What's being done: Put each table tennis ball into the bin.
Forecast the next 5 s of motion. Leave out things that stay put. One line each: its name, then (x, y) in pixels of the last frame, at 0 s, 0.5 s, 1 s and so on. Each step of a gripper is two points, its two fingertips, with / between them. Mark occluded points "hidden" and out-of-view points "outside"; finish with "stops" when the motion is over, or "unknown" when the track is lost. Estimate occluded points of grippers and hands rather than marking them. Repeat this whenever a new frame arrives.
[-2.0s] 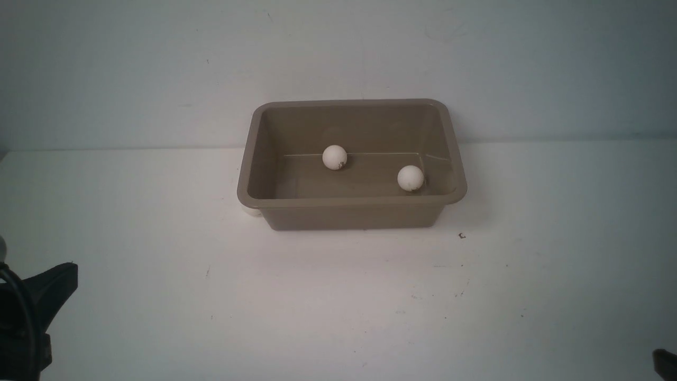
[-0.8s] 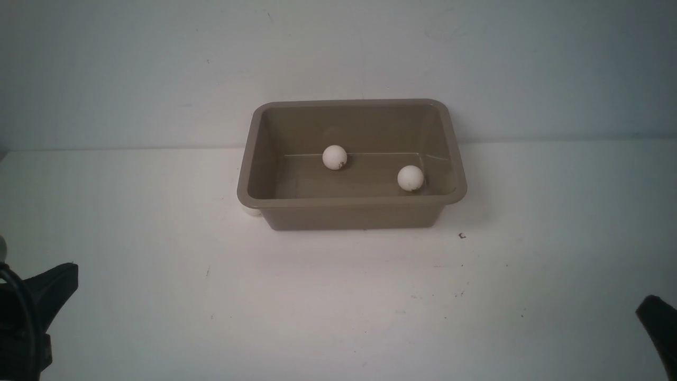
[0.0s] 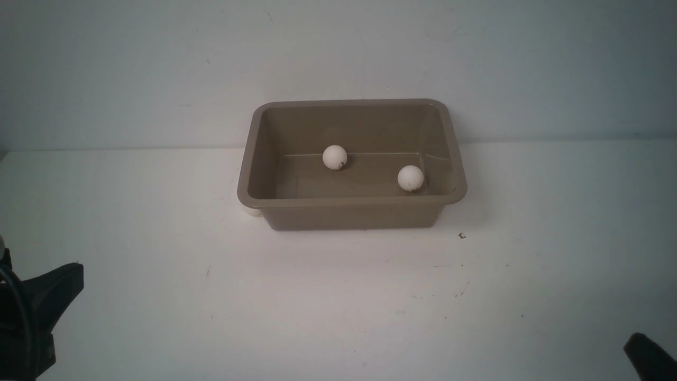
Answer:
robot's left gripper: (13, 261)/(74, 274) (17, 268)/(77, 280) (15, 256)/(76, 270) (95, 231)/(142, 246) (189, 163)/(219, 192) (190, 156)/(219, 170) (179, 177)/(197, 207) (195, 180)/(211, 207) (205, 170)/(223, 195) (222, 191)/(237, 215) (237, 186)/(255, 210)
robot's right gripper: (653, 340)/outside outside/(676, 367) outside stops

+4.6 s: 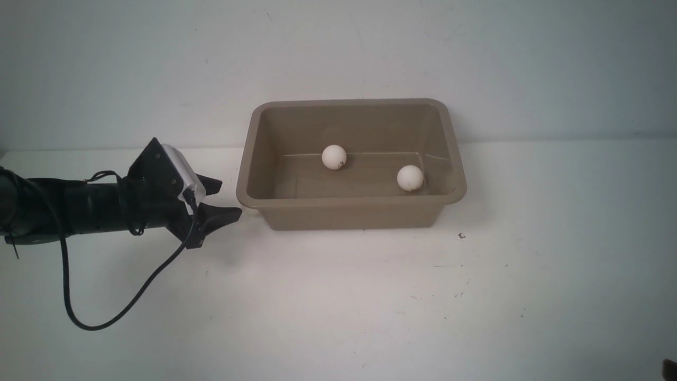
tan plastic bin: (352, 164) (354, 164) (357, 164) (361, 164) (361, 164) (361, 164) (361, 164) (361, 164) (361, 164) (362, 164) (368, 164)
white table tennis ball: (253, 204) hidden hidden (261, 204) (237, 175) (262, 145) (285, 171) (297, 179) (303, 162) (311, 154) (322, 154)
white table tennis ball: (410, 178) (413, 177) (415, 177) (418, 177) (417, 177) (418, 177) (419, 177) (419, 177) (419, 177) (421, 177) (432, 176)
robot's left gripper: (221, 190)/(238, 213) (238, 185)/(256, 208) (245, 183)/(263, 207) (251, 200)/(268, 223) (236, 170)/(249, 186) (243, 120)/(257, 140) (285, 137)/(298, 165) (229, 112)/(244, 133) (217, 145)/(237, 167) (220, 151)/(239, 174) (239, 144)/(258, 167)

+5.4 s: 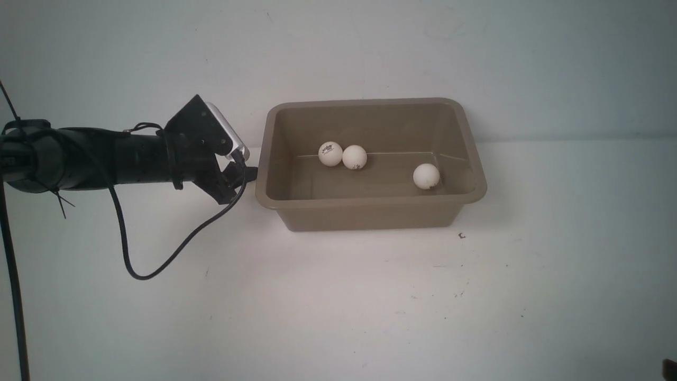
white table tennis ball: hidden hidden hidden hidden (250, 104) (298, 170) (327, 173) (338, 176) (349, 185) (361, 191) (372, 196)
white table tennis ball: (354, 158) (358, 157) (360, 157) (360, 157) (360, 157) (360, 157) (365, 157) (375, 157) (392, 156) (400, 156) (400, 156)
robot's left gripper: (239, 146)/(257, 171) (245, 166)/(263, 190) (246, 161)/(264, 184) (250, 169)/(261, 184) (232, 104)/(246, 120) (296, 126)/(305, 149) (245, 39)/(270, 64) outside outside outside outside

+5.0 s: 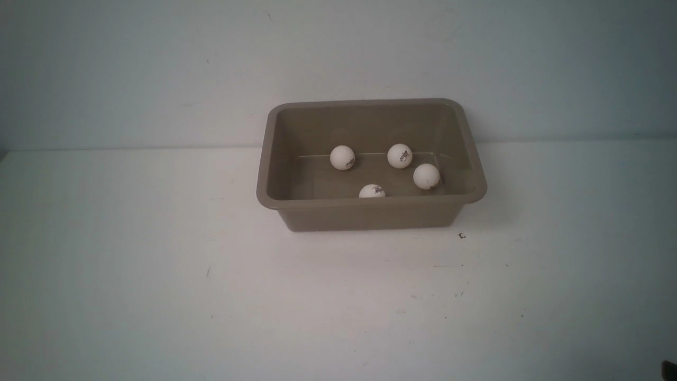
robot's right gripper: outside/(676, 377) outside/(676, 377) outside/(676, 377) outside/(676, 377) outside/(676, 378) outside/(676, 378) outside outside outside outside outside

